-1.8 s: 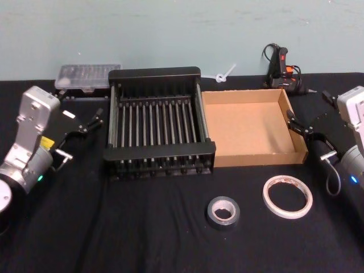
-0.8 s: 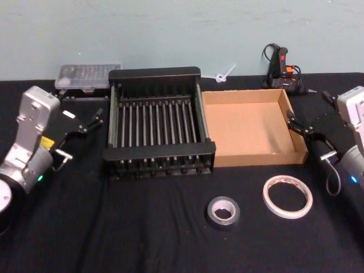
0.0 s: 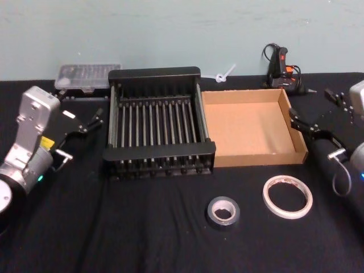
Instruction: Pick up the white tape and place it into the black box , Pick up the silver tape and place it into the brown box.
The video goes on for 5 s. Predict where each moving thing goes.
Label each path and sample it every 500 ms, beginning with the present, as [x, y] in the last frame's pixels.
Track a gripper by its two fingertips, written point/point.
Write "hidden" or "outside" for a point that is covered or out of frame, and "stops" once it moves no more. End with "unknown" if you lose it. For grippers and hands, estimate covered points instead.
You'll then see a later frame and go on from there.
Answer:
white tape roll: [288, 197] [288, 197] [288, 197] [288, 197] [288, 197] [287, 197] [287, 197] [287, 198] [282, 200] [278, 204] [277, 206]
robot's right gripper: [291, 109]/[325, 92] [295, 133]/[328, 118] [285, 168]/[315, 153] [280, 187]/[309, 171] [279, 195]/[307, 180] [276, 198]/[303, 183] [276, 199]/[303, 184] [276, 199]/[303, 184] [279, 197]/[299, 186] [287, 193]/[293, 190] [289, 193]/[292, 191]

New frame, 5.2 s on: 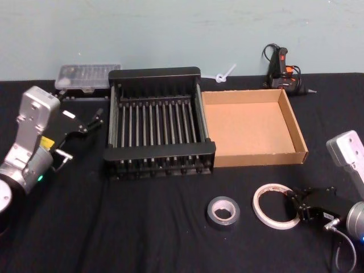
white tape roll: [277, 206] [267, 180] [250, 154] [221, 127] [193, 114] [179, 110] [176, 128] [176, 142] stops
robot's right gripper: [289, 193]/[292, 191] [286, 175]/[289, 173] [262, 136]/[266, 134] [235, 110]/[239, 108] [204, 97]/[207, 95] [188, 94]/[191, 92] [187, 95]/[193, 90] [180, 99]/[199, 85] [184, 101]/[211, 82] [218, 115]/[246, 96] [227, 170]/[251, 148]

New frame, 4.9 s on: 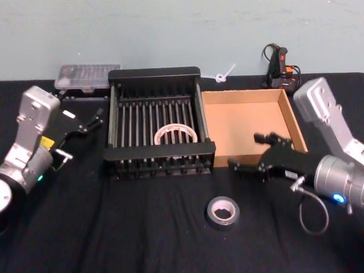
silver tape roll: [223, 213] [223, 213] [223, 213] [223, 213] [223, 213] [224, 213] [229, 211] [230, 212] [230, 210] [242, 166] [254, 133]
robot's right gripper: [228, 160]/[254, 138] [223, 201]/[245, 176] [222, 208]/[243, 183] [222, 209]/[243, 185] [222, 210]/[243, 185] [224, 207]/[240, 188] [230, 200]/[236, 194] [232, 199]/[235, 195] [232, 197]/[235, 193] [244, 159]/[248, 156] [261, 118]/[266, 115]

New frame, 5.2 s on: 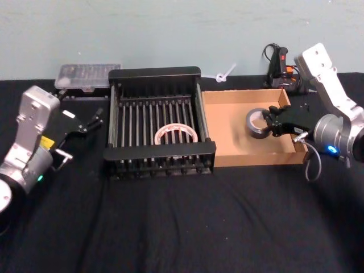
silver tape roll: [259, 123] [261, 121] [261, 126] [260, 135] stops
robot's right gripper: [265, 113]/[269, 110] [268, 110]/[272, 108] [265, 111]/[273, 107] [258, 114]/[278, 104] [255, 117]/[282, 102] [274, 83]/[308, 68] [281, 93]/[316, 77] [284, 99]/[318, 83] stops

